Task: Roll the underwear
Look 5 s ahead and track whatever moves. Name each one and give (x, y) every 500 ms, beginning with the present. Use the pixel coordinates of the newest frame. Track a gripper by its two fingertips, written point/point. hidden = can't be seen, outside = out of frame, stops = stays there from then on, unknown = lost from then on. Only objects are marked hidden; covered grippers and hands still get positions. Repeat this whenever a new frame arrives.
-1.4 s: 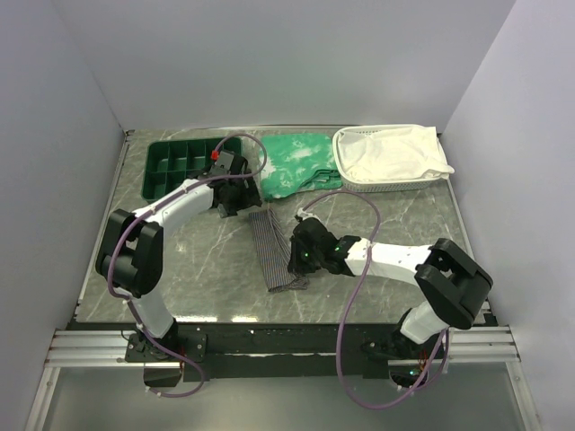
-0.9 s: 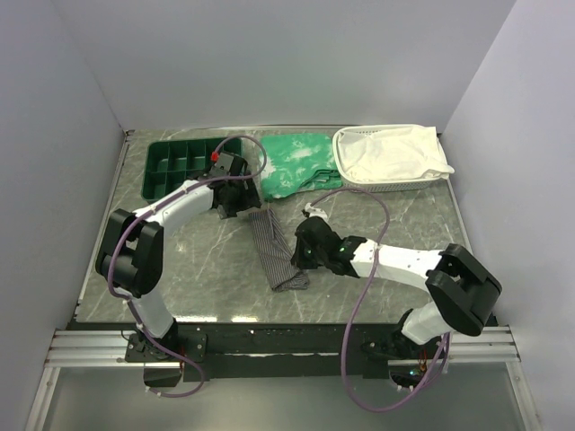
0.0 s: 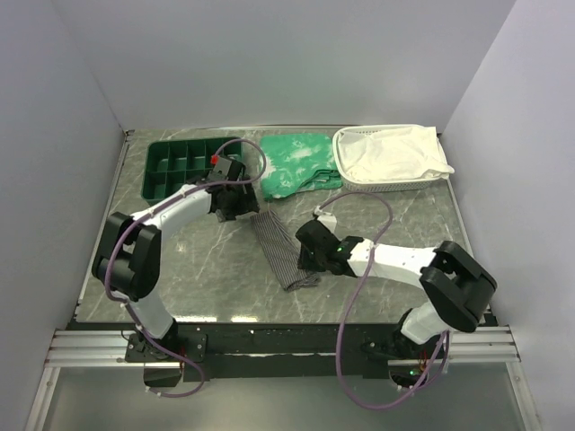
grey striped underwear: (283, 253) (283, 253) (283, 253) (283, 253) (283, 253) (283, 253) (283, 253) (283, 253) (292, 260) (301, 267) (301, 267)
robot's left gripper: (236, 218)/(258, 210) (261, 214)/(264, 214) (272, 222)/(273, 222) (274, 214)/(275, 214) (274, 211)/(275, 210) (272, 197)/(275, 197) (243, 200)/(257, 196) (236, 214)/(250, 210) (232, 218)/(246, 214) (230, 218)/(247, 213) (243, 202)/(262, 198)
robot's right gripper: (300, 262)/(307, 263) (299, 256)/(299, 256) (291, 269)/(291, 269) (294, 276)/(294, 276) (293, 276)/(293, 276) (286, 251)/(288, 251) (287, 265)/(287, 265) (285, 279)/(285, 279) (292, 287)/(292, 287) (309, 287)/(320, 286) (280, 304)/(293, 302)

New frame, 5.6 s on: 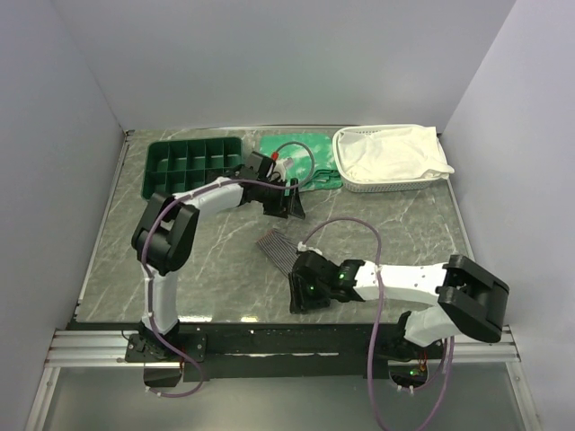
grey striped underwear: (301, 267) (301, 265) (300, 261) (300, 259) (301, 259) (301, 259) (299, 257) (293, 253) (286, 250) stops
robot's left gripper: (288, 217)/(305, 216) (287, 229)/(303, 228) (275, 235)/(292, 235) (266, 247)/(283, 246) (259, 265)/(279, 262) (270, 237)/(290, 236) (265, 255)/(285, 254) (262, 266)/(282, 263) (259, 274)/(279, 268) (257, 263)/(279, 257) (257, 260)/(275, 256)
robot's right gripper: (291, 310)/(305, 308) (298, 300)/(313, 300) (310, 282)/(325, 284) (318, 267)/(334, 269) (327, 255)/(344, 257) (346, 259)/(364, 263) (348, 260)/(365, 264) (333, 241)/(351, 245) (315, 222)/(332, 224) (330, 216)/(348, 220) (335, 235)/(353, 240)

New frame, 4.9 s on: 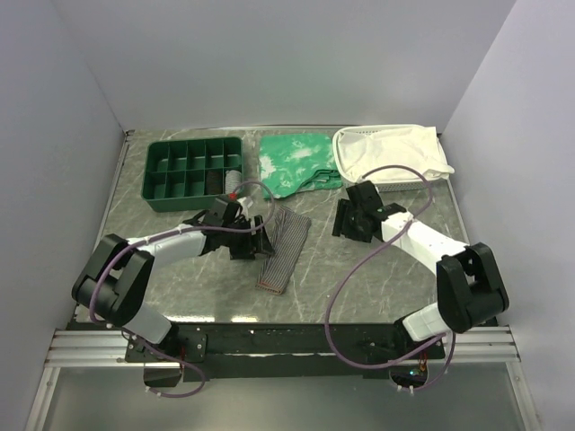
robot's left gripper: (255, 257)/(274, 252) (263, 264)/(274, 261) (262, 262)/(267, 261) (265, 262)/(267, 261) (268, 262)/(269, 261) (268, 262)/(269, 261) (267, 261)/(269, 261) (267, 261)/(268, 261) (267, 261)/(268, 260) (259, 257)/(273, 251) (238, 248)/(255, 239)
robot's right gripper: (334, 233)/(352, 237) (330, 234)/(348, 238) (310, 254)/(324, 252) (281, 277)/(295, 264) (274, 292)/(286, 273) (271, 294)/(281, 274) (273, 292)/(282, 272) (272, 288)/(280, 272) (274, 281)/(276, 277) (270, 286)/(271, 284) (268, 283)/(270, 281)

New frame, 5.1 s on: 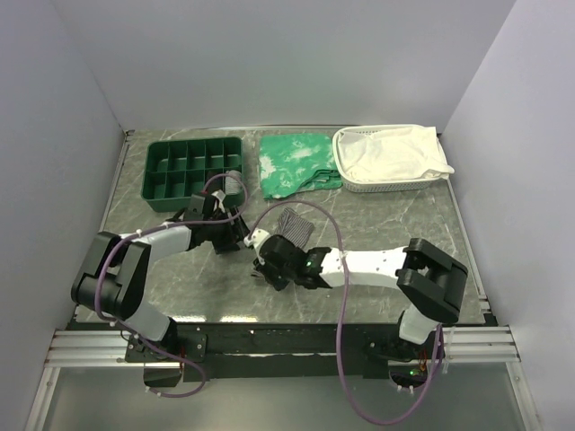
robot's left gripper: (238, 248)/(254, 239) (234, 251)/(251, 241) (230, 259)/(248, 250) (237, 263)/(252, 256) (246, 263)/(259, 259) (256, 254)/(265, 252) (262, 252)/(267, 252) (265, 252)/(267, 252) stops
robot's right gripper: (268, 280)/(269, 278) (268, 277)/(270, 276) (269, 273)/(270, 272) (272, 267)/(273, 266) (272, 264)/(274, 264) (274, 262)/(275, 262) (273, 262)/(275, 262) (273, 256)/(281, 255) (267, 266)/(281, 255) (268, 268)/(282, 254) (272, 272)/(282, 259)

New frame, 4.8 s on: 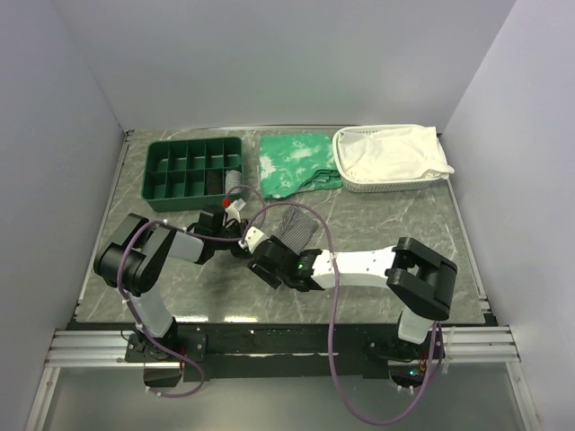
grey striped underwear: (288, 239) (288, 239) (286, 242) (279, 247) (275, 251) (274, 254) (274, 254) (275, 254) (278, 254) (281, 254) (283, 254)
robot's left gripper: (267, 252)/(269, 251) (267, 252)/(269, 251) (265, 253)/(268, 251) (235, 245)/(250, 237) (228, 254)/(244, 246) (235, 252)/(250, 246) (241, 257)/(255, 252) (243, 261)/(256, 258) (251, 265)/(259, 263) (258, 263)/(264, 261) (261, 262)/(268, 260)
robot's right gripper: (270, 272)/(282, 258) (272, 274)/(282, 261) (276, 269)/(278, 266) (264, 277)/(266, 274) (263, 280)/(265, 278) (264, 281)/(266, 280) (265, 279)/(267, 279) (266, 278)/(268, 279) (268, 278)/(270, 278) (272, 273)/(279, 273) (275, 271)/(286, 266)

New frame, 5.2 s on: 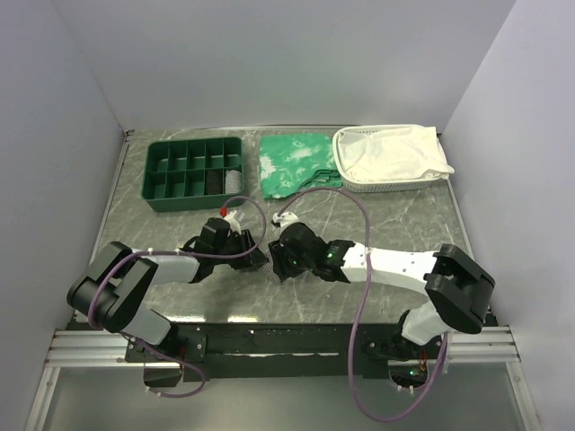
robot's left gripper: (261, 262)/(268, 260) (261, 262)/(268, 260) (262, 262)/(268, 260) (251, 260)/(264, 257) (246, 260)/(262, 257) (252, 264)/(267, 263) (259, 261)/(270, 260) (264, 259)/(269, 258) (265, 256)/(270, 254) (263, 258)/(268, 256) (262, 260)/(267, 258)
robot's right gripper: (274, 270)/(285, 264) (270, 275)/(281, 269) (273, 274)/(274, 273) (275, 274)/(276, 273) (280, 272)/(280, 272) (279, 272)/(279, 272) (278, 271)/(278, 271) (277, 270)/(280, 270) (279, 264)/(293, 259) (264, 277)/(278, 267) (265, 278)/(279, 267)

